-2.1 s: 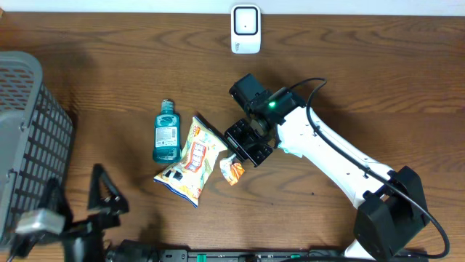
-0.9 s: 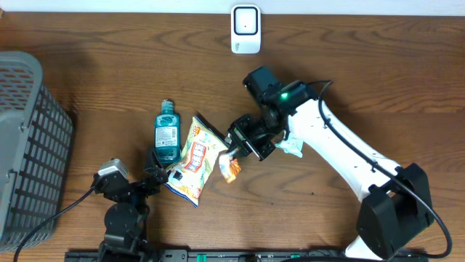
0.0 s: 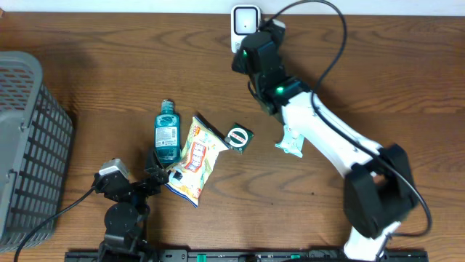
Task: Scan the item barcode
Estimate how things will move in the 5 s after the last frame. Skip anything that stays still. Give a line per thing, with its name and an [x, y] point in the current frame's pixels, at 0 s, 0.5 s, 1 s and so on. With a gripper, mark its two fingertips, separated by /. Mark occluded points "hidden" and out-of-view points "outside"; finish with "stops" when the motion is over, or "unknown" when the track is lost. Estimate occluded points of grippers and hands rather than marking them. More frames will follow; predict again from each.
small orange and white packet: hidden [246, 15] hidden [285, 20] hidden hidden hidden hidden hidden hidden hidden
robot's right gripper: [248, 46]/[248, 46] [236, 23]/[236, 23] [245, 11]/[245, 11] [266, 24]/[266, 24] [418, 54]/[418, 54] outside outside [448, 40]/outside [289, 81]/[320, 88] [277, 122]/[304, 122] [290, 136]/[310, 135]

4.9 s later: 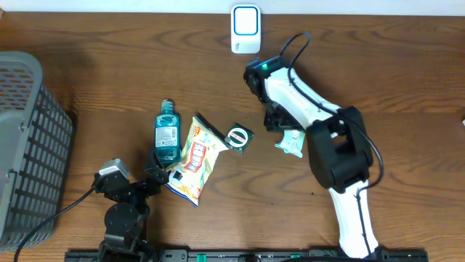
light teal wipes packet: [294, 136] [307, 136] [302, 136] [262, 146] [240, 149] [227, 127] [235, 131] [236, 97] hidden hidden hidden
robot's right gripper: [286, 131]/[306, 131] [303, 139]/[316, 136] [309, 139]/[309, 139] [259, 141]/[259, 141] [234, 144]/[234, 144] [225, 120]/[225, 120] [233, 131]/[233, 131] [235, 99]/[235, 99] [232, 35]/[232, 35] [237, 10]/[237, 10] [237, 11]/[237, 11]

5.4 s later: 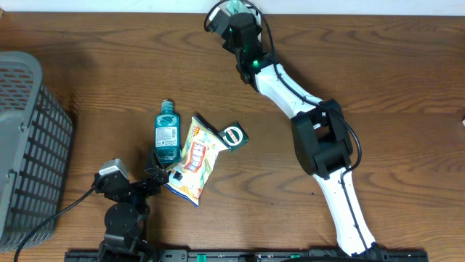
light teal wipes packet: [240, 11] [252, 14] [277, 17] [424, 62] [453, 112] stops
small dark green box with round white label: [233, 136] [233, 136] [233, 136] [233, 136] [233, 136] [233, 136] [233, 136] [235, 140] [240, 149] [246, 152] [248, 153]
robot's right gripper: [237, 19]/[237, 19] [237, 24]/[237, 24] [276, 16]/[276, 16] [419, 60]/[419, 60] [461, 99]/outside [436, 21]/outside [277, 40]/[306, 52] [219, 110]/[232, 110] [222, 137]/[232, 134] [237, 139]/[250, 133] [222, 141]/[226, 138]

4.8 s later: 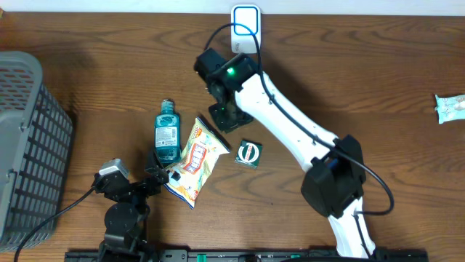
small dark green box with round white label: [248, 153] [248, 153] [248, 153] [248, 153] hidden hidden [266, 155] [268, 158] [268, 157] [272, 157] [276, 158]
robot's right gripper: [227, 128]/[235, 124] [216, 151]/[222, 147] [223, 158]/[230, 155] [243, 163]/[246, 161] [261, 159]/[278, 154] [255, 140]/[279, 163] [259, 140]/[284, 161] [264, 145]/[286, 161] [265, 146]/[283, 158] [271, 151]/[286, 159] [271, 145]/[289, 153]

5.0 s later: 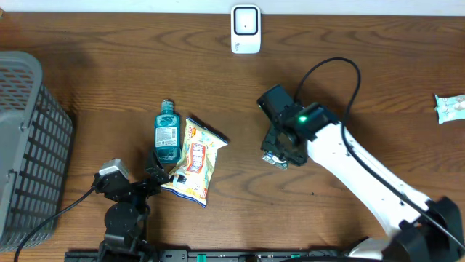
small dark green box with round white label: [276, 158] [269, 126] [262, 95] hidden hidden hidden hidden hidden hidden [423, 104] hidden
robot's right gripper: [270, 145]/[289, 154] [265, 137]/[284, 144] [258, 82]/[278, 86] [238, 43]/[258, 41] [243, 23]/[262, 22] [234, 15]/[252, 13] [262, 27]/[279, 26] [362, 55]/[379, 56] [423, 88]/[454, 101] [427, 46]/[464, 66] [396, 36]/[439, 60]

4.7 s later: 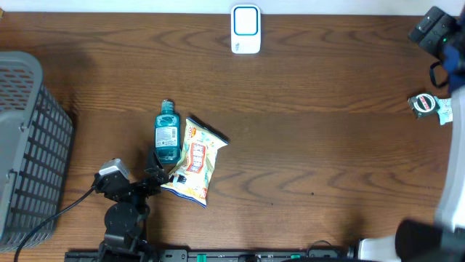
yellow snack bag: [195, 162] [195, 162] [195, 162] [195, 162] [193, 166] [206, 162] [243, 162] [256, 161] [269, 160] [272, 162] [268, 167]
robot's right gripper: [428, 21]/outside [354, 58]/[395, 75] [246, 95]/[282, 95] [181, 136]/[212, 136] [179, 161]/[207, 159] [221, 152]/[222, 152] [246, 165]/[247, 165] [251, 148]/[252, 149] [264, 144]/[268, 146] [271, 139]/[288, 140] [261, 139]/[273, 136]

